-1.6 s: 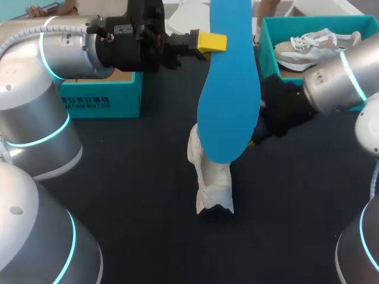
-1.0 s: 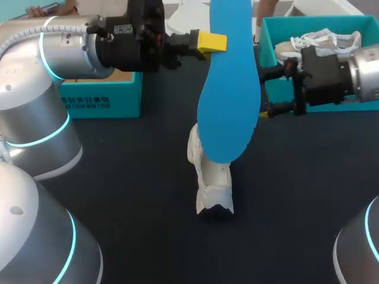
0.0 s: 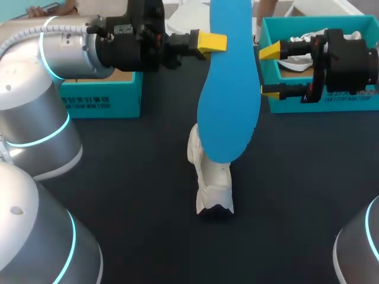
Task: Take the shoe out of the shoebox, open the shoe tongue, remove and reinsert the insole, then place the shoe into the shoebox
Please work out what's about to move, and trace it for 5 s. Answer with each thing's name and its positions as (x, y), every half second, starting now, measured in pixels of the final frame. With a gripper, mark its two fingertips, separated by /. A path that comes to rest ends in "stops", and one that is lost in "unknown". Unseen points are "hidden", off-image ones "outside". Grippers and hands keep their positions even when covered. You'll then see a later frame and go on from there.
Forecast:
black and blue insole: (229, 78) (219, 71) (209, 64) (199, 65) (191, 76) (187, 86) (190, 91) (196, 93) (211, 92) (228, 94) (231, 96)
robot's left gripper: (227, 47)/(226, 46) (219, 66)/(219, 66) (197, 68)/(196, 69) (198, 60)/(197, 62) (187, 80)/(186, 82) (182, 92)/(182, 93) (183, 99)/(183, 100) (186, 108)/(186, 109) (206, 105)/(206, 106) (227, 105)/(227, 106) (229, 106)/(228, 107)
robot's right gripper: (259, 61)/(261, 91) (258, 60)/(260, 90) (259, 60)/(261, 90) (259, 60)/(261, 90) (259, 60)/(261, 90) (259, 60)/(261, 90) (259, 60)/(261, 90) (257, 62)/(259, 91) (243, 71)/(244, 100) (230, 72)/(230, 91) (230, 77)/(230, 87)

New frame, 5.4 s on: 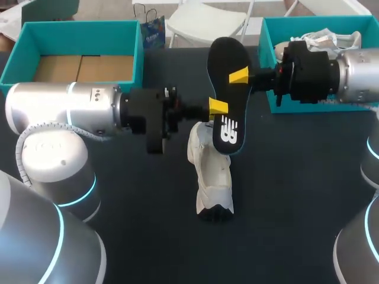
black and blue insole: (229, 95) (233, 99) (232, 105) (230, 109) (229, 112) (228, 113) (227, 114) (226, 113) (227, 111) (230, 109) (233, 108)
robot's left gripper: (227, 111)/(227, 112) (213, 100)/(210, 115) (204, 81)/(191, 110) (206, 82)/(189, 111) (217, 68)/(188, 97) (227, 69)/(189, 87) (231, 72)/(189, 79) (238, 71)/(195, 74) (243, 69)/(200, 74) (224, 76)/(183, 89) (204, 78)/(169, 99)
robot's right gripper: (229, 83)/(229, 84) (233, 88)/(233, 89) (231, 94)/(231, 95) (229, 96)/(229, 98) (228, 100)/(228, 101) (226, 101)/(227, 102) (226, 101)/(226, 103) (225, 100)/(225, 102) (226, 100)/(226, 101) (229, 96)/(229, 97) (231, 96)/(232, 97)

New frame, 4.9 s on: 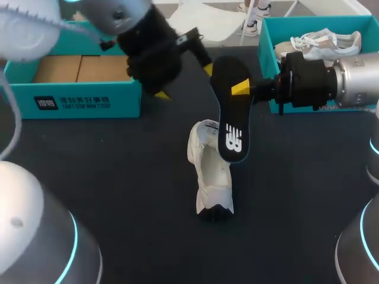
black and blue insole: (233, 108) (233, 108) (229, 112) (222, 116) (221, 117) (220, 118) (219, 121) (210, 129) (201, 133) stops
robot's left gripper: (208, 75)/(171, 95) (199, 80)/(172, 105) (195, 76)/(181, 104) (200, 80)/(200, 107) (216, 86)/(216, 97) (222, 93)/(222, 96) (224, 96)/(224, 98) (216, 105)/(216, 107) (205, 123)/(206, 125) stops
robot's right gripper: (231, 95)/(232, 97) (232, 95)/(232, 97) (228, 99)/(228, 100) (220, 104)/(221, 105) (218, 105)/(218, 106) (218, 107)/(218, 108) (219, 106)/(219, 108) (235, 82)/(238, 100) (245, 75)/(250, 82) (245, 79)/(250, 81) (235, 96)/(245, 79)

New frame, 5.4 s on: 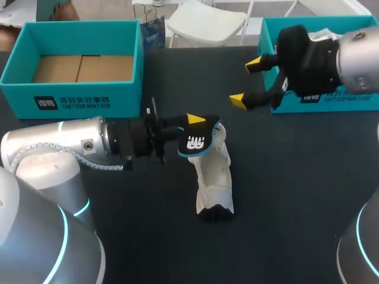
black and blue insole: (199, 134) (199, 135) (199, 135) (198, 135) (198, 140) (197, 161) (197, 167) (197, 171) (194, 174) (194, 174) (199, 172)
robot's left gripper: (205, 123)/(205, 126) (205, 123)/(205, 126) (205, 123)/(205, 126) (205, 123)/(205, 126) (207, 130)/(208, 132) (210, 157)/(210, 160) (207, 169)/(208, 171) (207, 169)/(208, 171) (205, 171)/(206, 173) (202, 171)/(203, 173) (206, 170)/(206, 173)
robot's right gripper: (233, 101)/(246, 73) (232, 106)/(246, 70) (226, 113)/(236, 74) (253, 129)/(243, 90) (258, 129)/(248, 92) (255, 158)/(249, 123) (249, 179)/(244, 145) (249, 178)/(245, 144) (242, 180)/(241, 148) (231, 179)/(227, 148) (232, 179)/(228, 148)

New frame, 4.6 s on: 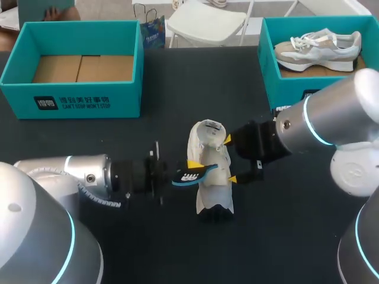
black and blue insole: (194, 173) (201, 172) (205, 172) (207, 172) (210, 173) (214, 174) (215, 177) (215, 181) (218, 190) (217, 191) (219, 189)
robot's left gripper: (203, 170)/(203, 172) (208, 171)/(208, 173) (216, 170)/(216, 173) (216, 172)/(216, 175) (218, 173)/(219, 175) (222, 172)/(222, 174) (222, 173)/(223, 175) (222, 178)/(222, 180) (223, 182)/(223, 184) (222, 181)/(222, 183) (228, 180)/(228, 182)

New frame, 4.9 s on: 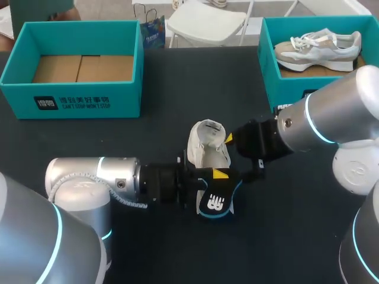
black and blue insole: (219, 189) (218, 186) (216, 182) (214, 178) (215, 176) (216, 174) (217, 172) (214, 168) (213, 164) (216, 165) (216, 167)
robot's left gripper: (228, 180)/(227, 182) (227, 181)/(228, 183) (224, 178)/(225, 180) (219, 173)/(219, 175) (217, 168)/(217, 170) (218, 160)/(219, 173) (217, 171)/(217, 176) (215, 175)/(216, 177) (208, 167)/(208, 169) (215, 160)/(215, 176) (219, 178)/(219, 180)

